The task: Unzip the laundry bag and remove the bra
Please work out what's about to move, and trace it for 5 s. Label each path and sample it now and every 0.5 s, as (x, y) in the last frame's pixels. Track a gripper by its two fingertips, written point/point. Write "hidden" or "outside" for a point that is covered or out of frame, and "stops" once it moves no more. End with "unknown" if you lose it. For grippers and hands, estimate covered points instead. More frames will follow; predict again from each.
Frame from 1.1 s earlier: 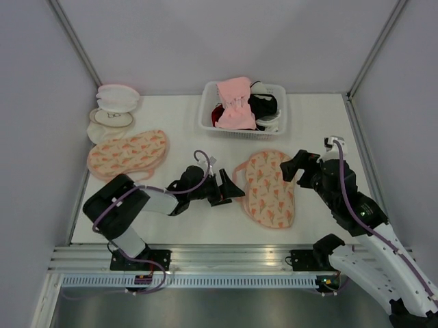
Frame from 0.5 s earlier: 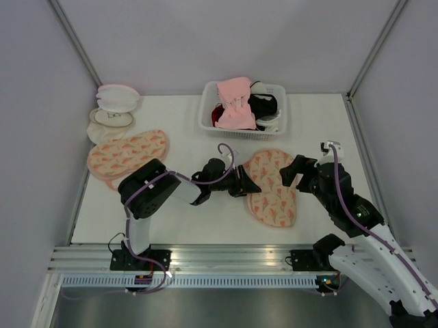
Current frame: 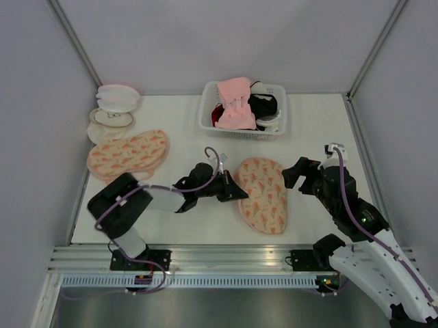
peach patterned laundry bag: (262, 195) (199, 148) (134, 142) (132, 141) (135, 149) (135, 149) (134, 148) (133, 149) (127, 149) (115, 151) (111, 151)
peach patterned laundry bag: (127, 154) (127, 154) (127, 154) (127, 154) (127, 154) (127, 154) (127, 155) (127, 156) (123, 157) (115, 158) (112, 159)
robot's left gripper: (248, 195)/(248, 195) (190, 148)/(190, 148) (133, 134)/(133, 134) (127, 133)/(127, 133) (142, 161)/(142, 161) (132, 167)/(139, 149) (167, 149)/(170, 145) (188, 153)/(188, 153) (168, 158)/(168, 158) (157, 164)/(160, 161) (188, 163)/(205, 157)
robot's right gripper: (284, 171)/(306, 174) (282, 172)/(305, 176) (278, 175)/(300, 177) (274, 175)/(296, 176) (276, 176)/(297, 177) (275, 178)/(297, 179) (275, 180)/(296, 181) (276, 181)/(297, 182) (277, 182)/(298, 182) stops

